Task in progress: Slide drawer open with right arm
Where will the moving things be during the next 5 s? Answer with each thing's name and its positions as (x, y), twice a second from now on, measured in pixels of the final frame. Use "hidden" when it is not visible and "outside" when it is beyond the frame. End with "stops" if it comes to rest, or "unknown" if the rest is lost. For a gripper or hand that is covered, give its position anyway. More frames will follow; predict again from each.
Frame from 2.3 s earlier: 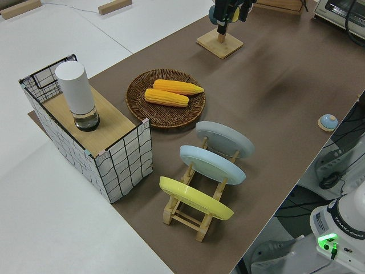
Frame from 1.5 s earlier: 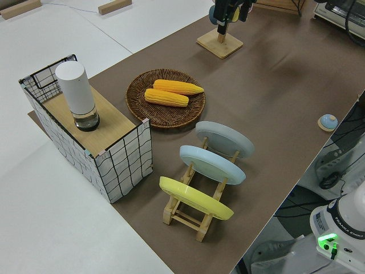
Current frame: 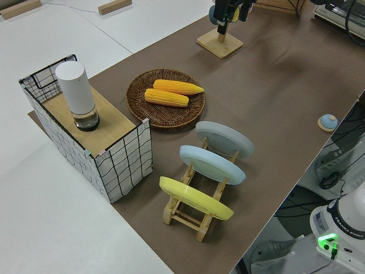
wooden drawer: hidden hidden hidden hidden hidden (290, 1) (293, 1) (296, 1) (297, 1) stops

